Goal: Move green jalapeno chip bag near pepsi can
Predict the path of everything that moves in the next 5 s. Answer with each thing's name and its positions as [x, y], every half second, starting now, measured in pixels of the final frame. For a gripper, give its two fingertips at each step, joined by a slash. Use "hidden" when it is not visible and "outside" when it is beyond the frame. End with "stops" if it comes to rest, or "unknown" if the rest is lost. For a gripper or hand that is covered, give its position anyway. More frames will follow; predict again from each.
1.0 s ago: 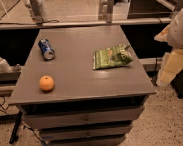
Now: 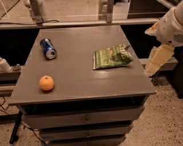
green jalapeno chip bag: [112, 57] [112, 57] [112, 57] [112, 57] [108, 59] [107, 55] [108, 48] [102, 39] [93, 37] [82, 39] [73, 42]
robot gripper: [148, 75]/[145, 71] [141, 67]/[139, 62] [134, 64]/[133, 59] [125, 64]/[126, 55] [120, 61]/[122, 52] [121, 52]/[121, 47] [119, 42]/[119, 39] [112, 35]/[111, 31] [101, 31]/[100, 27] [89, 34]/[88, 30] [78, 37]/[77, 33]

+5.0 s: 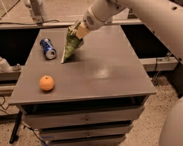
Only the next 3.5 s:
green jalapeno chip bag: [73, 42] [69, 45] [70, 48] [72, 50] [74, 52] stops
robot gripper: [78, 37]/[77, 33] [75, 41]/[74, 36] [75, 43]/[75, 38] [76, 45]/[76, 40] [77, 47]/[78, 42] [93, 48]/[93, 43] [109, 48]/[107, 44] [120, 48]/[117, 45]

